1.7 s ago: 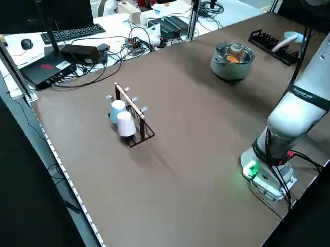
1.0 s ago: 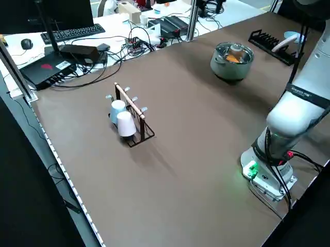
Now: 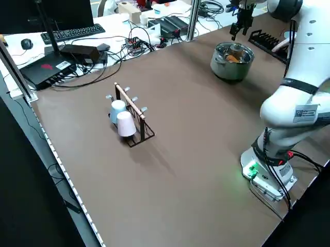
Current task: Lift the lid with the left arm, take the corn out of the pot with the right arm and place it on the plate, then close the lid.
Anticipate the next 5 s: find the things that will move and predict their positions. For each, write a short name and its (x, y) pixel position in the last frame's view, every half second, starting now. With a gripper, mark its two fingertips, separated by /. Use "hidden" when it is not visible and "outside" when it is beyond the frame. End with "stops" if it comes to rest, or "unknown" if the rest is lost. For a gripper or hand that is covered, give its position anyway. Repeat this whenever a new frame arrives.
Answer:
glass pot lid: (235, 52) (235, 52) (235, 52) (233, 51) (228, 45) (223, 40) (211, 40) (192, 44) (181, 47) stops
left gripper: (233, 40)/(244, 35) (233, 43)/(243, 39) (233, 46)/(242, 43) (232, 45)/(239, 43) (226, 40)/(233, 37) (221, 34)/(227, 32) (208, 33)/(215, 32) (189, 38)/(196, 37) (178, 41)/(185, 40) stops

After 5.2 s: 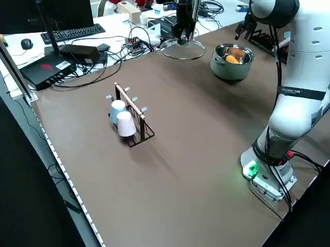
glass pot lid: (183, 49) (183, 49) (183, 49) (182, 49) (182, 49) (186, 48) (192, 44) (203, 44) (217, 46) (231, 48) (236, 50)
orange corn cob: (233, 60) (233, 60) (233, 60) (233, 60) (233, 60) (236, 54) (240, 45) hidden hidden hidden hidden
left gripper: (179, 42)/(187, 41) (179, 43)/(187, 41) (179, 43)/(187, 42) (179, 43)/(187, 42) (179, 43)/(186, 42) (182, 41)/(190, 40) (188, 37)/(195, 36) (200, 37)/(206, 36) (214, 40)/(221, 38) (229, 42)/(235, 40) (234, 44)/(240, 43)
right gripper: (236, 40)/(246, 39) (233, 48)/(242, 48) (231, 55)/(239, 56) (229, 61)/(237, 61) (231, 61)/(236, 60) (233, 57)/(238, 54) (236, 48)/(242, 44) (248, 41)/(253, 37) (264, 34)/(269, 31) (281, 28)/(286, 26) (289, 31)/(294, 29)

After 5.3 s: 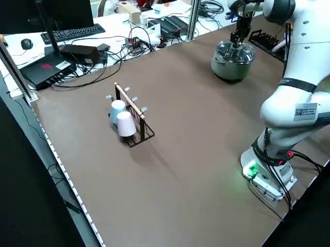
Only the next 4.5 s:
left gripper: (234, 46)/(240, 44) (234, 46)/(240, 45) (234, 47)/(240, 45) (233, 46)/(241, 43) (232, 44)/(242, 41) (220, 30)/(233, 27) (209, 14)/(223, 13) (206, 11)/(221, 10) (204, 7)/(219, 7) (202, 6)/(217, 6)
right gripper: (291, 35)/(297, 32) (292, 37)/(298, 34) (291, 38)/(299, 35) (289, 32)/(299, 29) (286, 22)/(297, 20) outside outside outside outside outside

